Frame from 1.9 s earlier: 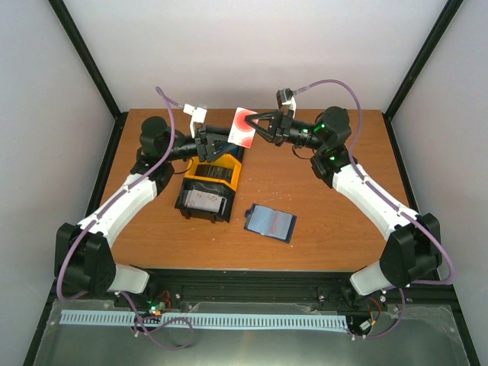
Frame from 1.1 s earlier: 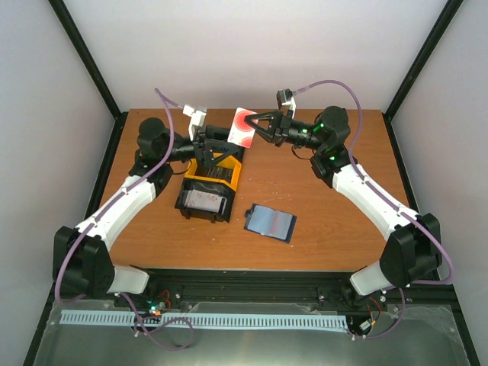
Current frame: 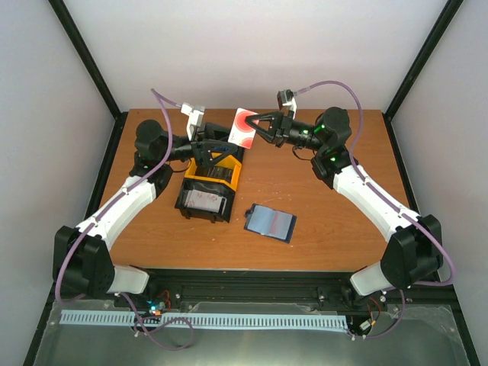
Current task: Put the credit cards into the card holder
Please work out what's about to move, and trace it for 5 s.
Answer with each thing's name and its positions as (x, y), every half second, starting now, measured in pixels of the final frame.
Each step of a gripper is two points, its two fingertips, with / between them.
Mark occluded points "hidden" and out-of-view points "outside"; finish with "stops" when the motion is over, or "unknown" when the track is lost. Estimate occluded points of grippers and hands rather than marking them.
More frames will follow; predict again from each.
red and white credit card: (243, 128) (244, 128) (245, 125) (248, 121) (247, 129) (245, 140) (246, 149) (253, 159) (267, 173) (282, 201) (280, 219)
white card with black stripe: hidden hidden hidden hidden hidden (239, 136) (240, 145) (244, 150) (243, 153) (251, 179) (253, 205)
robot's left gripper: (236, 133)/(236, 147) (236, 133)/(237, 146) (235, 131)/(237, 145) (239, 127)/(239, 136) (236, 130)/(236, 133) (238, 135)/(238, 134) (238, 146)/(238, 146) (240, 149)/(240, 149) (237, 147)/(237, 146) (247, 179)/(248, 179) (252, 205)/(252, 205)
robot's right gripper: (246, 121)/(246, 121) (246, 120)/(246, 121) (247, 119)/(247, 119) (251, 113)/(251, 113) (249, 119)/(249, 119) (246, 133)/(246, 133) (247, 141)/(247, 142) (256, 151)/(256, 152) (265, 161)/(265, 162) (286, 196)/(286, 196) (283, 215)/(283, 216)

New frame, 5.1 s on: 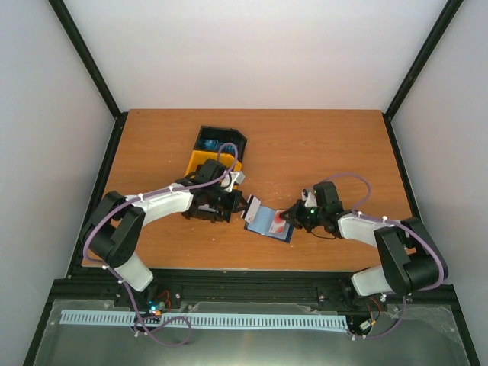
red and white credit card: (278, 221) (274, 221) (271, 222) (267, 221) (264, 220) (260, 219) (255, 217) (254, 217) (254, 218) (259, 218) (261, 219)
white card with black stripe: (251, 209) (248, 210) (244, 211) (240, 211) stops
blue card holder: (270, 223) (269, 223) (265, 222) (263, 221) stops
robot's left gripper: (248, 207)/(248, 207) (244, 208)/(245, 208) (241, 210)/(241, 210) (235, 206)/(236, 206) (233, 207)/(233, 207) (231, 209)/(231, 209) (231, 209)/(231, 209) stops
robot's right gripper: (280, 216)/(280, 216) (276, 215)/(276, 216) (272, 216)/(272, 216) (270, 214)/(270, 215) (266, 214)/(266, 215) (261, 212)/(261, 212) (255, 210)/(255, 211) (250, 208)/(255, 212) (245, 209)/(255, 215) (244, 207)/(258, 215) (250, 209)/(266, 217)

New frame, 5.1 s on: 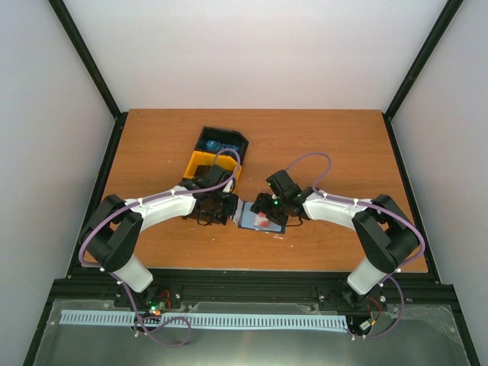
red and white credit card: (262, 219) (259, 219) (257, 218) (254, 217) (253, 216) stops
white card with black stripe: (237, 210) (237, 210) (237, 211) (237, 211) (237, 207) (237, 200) (237, 188) (245, 161) (254, 177) (255, 203) (260, 215)
robot's left gripper: (235, 209)/(235, 209) (235, 209)/(235, 209) (235, 209)/(235, 209) (235, 209)/(235, 209) (235, 209)/(235, 209) (235, 209)/(235, 209) (235, 189)/(235, 189) (240, 159)/(240, 159) (251, 179)/(251, 179) (256, 203)/(257, 203) (260, 218)/(260, 218)
robot's right gripper: (251, 209)/(267, 217) (249, 212)/(266, 219) (248, 212)/(266, 216) (249, 219)/(261, 221) (247, 214)/(261, 216) (251, 207)/(266, 208) (282, 184)/(300, 190) (283, 197)/(298, 202) (280, 190)/(294, 193) (281, 209)/(293, 211) (280, 216)/(290, 217)

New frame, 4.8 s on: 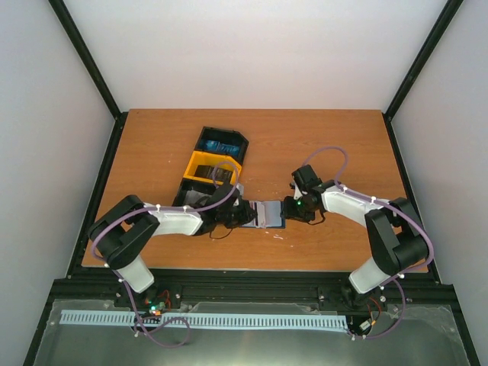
white card with black stripe: (258, 214) (262, 215) (265, 214) (270, 213) (273, 213) (273, 214) (273, 215) (271, 216) (266, 219) stops
robot's left gripper: (257, 214)/(257, 214) (258, 215)/(258, 215) (261, 213)/(261, 213) (265, 213)/(265, 212) (268, 214)/(268, 214) (268, 217)/(270, 216) (266, 218)/(272, 217) (262, 219)/(273, 217) (255, 220)/(269, 218) (259, 223)/(272, 222) (259, 222)/(275, 222)
robot's right gripper: (281, 215)/(291, 217) (281, 217)/(289, 218) (284, 216)/(288, 217) (282, 216)/(286, 217) (282, 216)/(285, 216) (282, 216)/(285, 216) (281, 216)/(284, 216) (281, 216)/(284, 216) (279, 216)/(282, 216) (276, 219)/(279, 219) (281, 218)/(284, 219)

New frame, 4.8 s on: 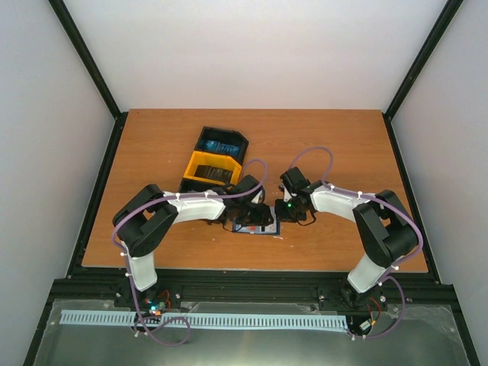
white card with black stripe: (268, 220) (268, 220) (268, 220) (268, 220) (268, 220) (268, 220) (268, 220) (270, 220) (272, 219) (275, 218) (277, 217)
blue card holder: (256, 220) (256, 220) (256, 220) (256, 220) (256, 220) (256, 220) (257, 220) (259, 220) (261, 219) (263, 218) (266, 217)
joined black and yellow bins: (212, 175) (212, 175) (212, 175) (208, 173) (205, 171) stops
robot's left gripper: (260, 223)/(273, 222) (257, 218)/(276, 221) (243, 208)/(251, 209) (224, 212)/(231, 212) (217, 222)/(225, 222) (200, 225)/(209, 222) (200, 224)/(208, 220) stops
robot's right gripper: (277, 219)/(279, 219) (287, 209)/(295, 209) (273, 208)/(286, 208) (257, 211)/(269, 212) (237, 215)/(253, 212) (235, 219)/(253, 215) (236, 225)/(253, 221) (241, 224)/(257, 220) (242, 223)/(257, 220) (242, 225)/(256, 222) (249, 224)/(262, 220)

